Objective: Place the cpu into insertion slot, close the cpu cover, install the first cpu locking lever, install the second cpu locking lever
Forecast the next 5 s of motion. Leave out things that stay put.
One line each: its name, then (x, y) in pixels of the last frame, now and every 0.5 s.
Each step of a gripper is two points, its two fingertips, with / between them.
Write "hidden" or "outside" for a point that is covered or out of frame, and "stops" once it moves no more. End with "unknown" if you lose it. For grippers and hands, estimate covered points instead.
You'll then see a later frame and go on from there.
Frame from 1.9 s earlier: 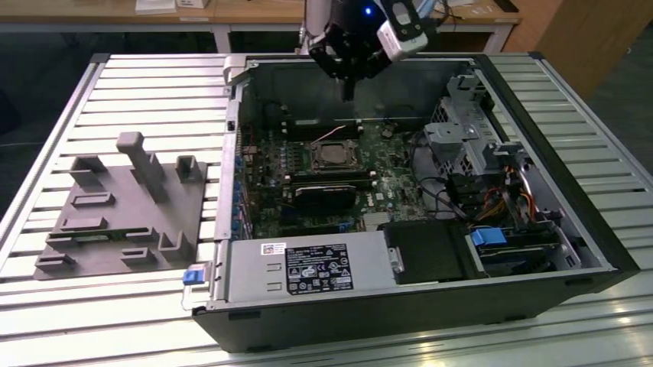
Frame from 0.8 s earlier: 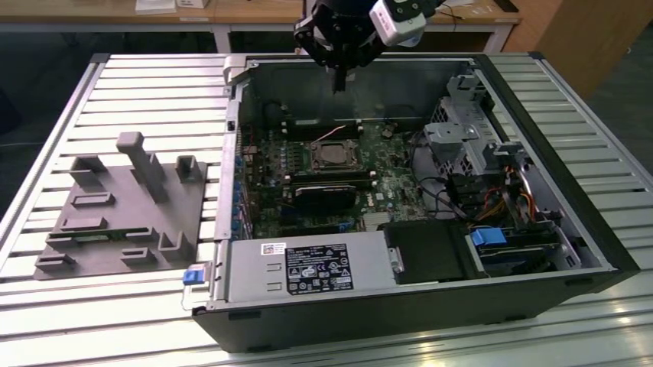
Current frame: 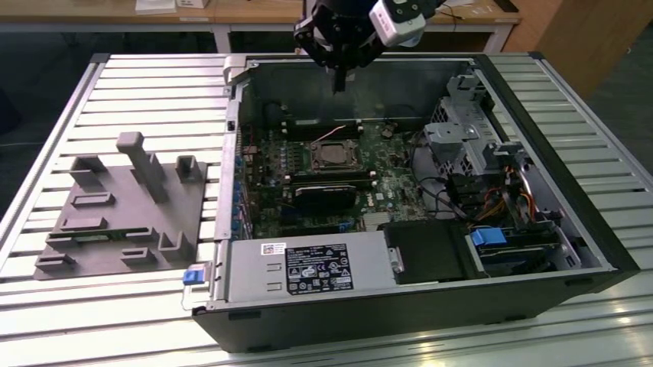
gripper: (336, 99)/(336, 99) (336, 99)/(336, 99) (335, 100)/(335, 100) (335, 104)/(335, 104) (335, 106)/(334, 106) (334, 107)/(334, 107) (334, 111)/(334, 111) (334, 112)/(333, 112) (334, 115)/(333, 115) stops

